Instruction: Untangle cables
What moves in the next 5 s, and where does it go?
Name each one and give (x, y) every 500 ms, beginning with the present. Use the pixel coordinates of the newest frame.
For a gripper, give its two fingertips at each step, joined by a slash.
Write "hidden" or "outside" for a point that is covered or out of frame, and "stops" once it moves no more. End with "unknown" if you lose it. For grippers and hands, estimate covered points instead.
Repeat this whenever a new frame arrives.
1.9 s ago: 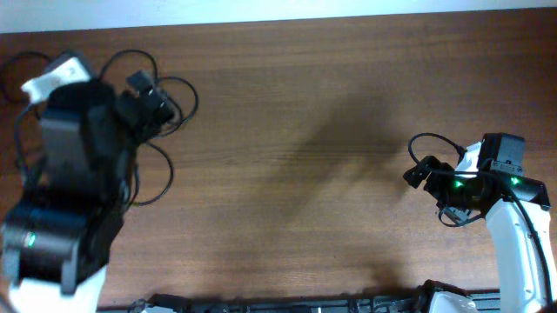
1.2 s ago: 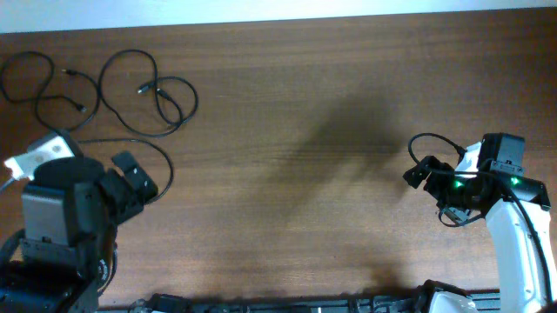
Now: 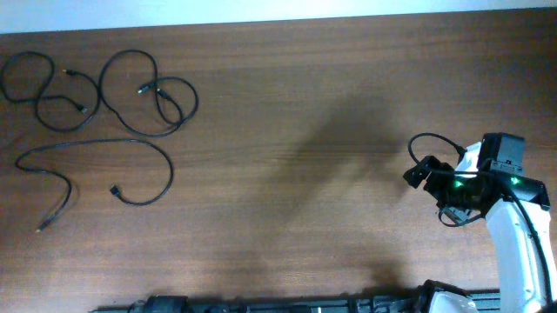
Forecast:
robot's left gripper: outside outside outside outside (85, 236)/(129, 216) (146, 179)/(193, 178) (158, 181)/(204, 183) stops

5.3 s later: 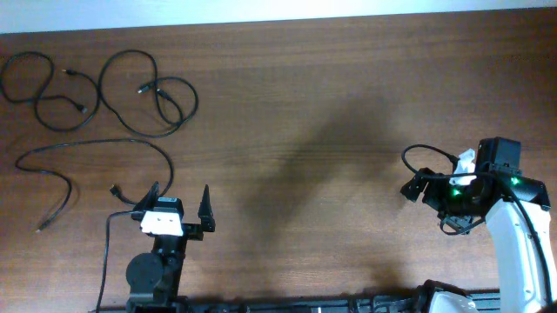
robot's right gripper: (403, 190)/(436, 213) (404, 188)/(441, 205) (413, 208)/(455, 219) (419, 219)/(463, 230) (417, 229)/(462, 235) (436, 213)/(487, 218) (424, 170)/(471, 173) (413, 172)/(459, 173) (412, 171)/(457, 173) (413, 171)/(458, 173) (403, 173)/(450, 171)

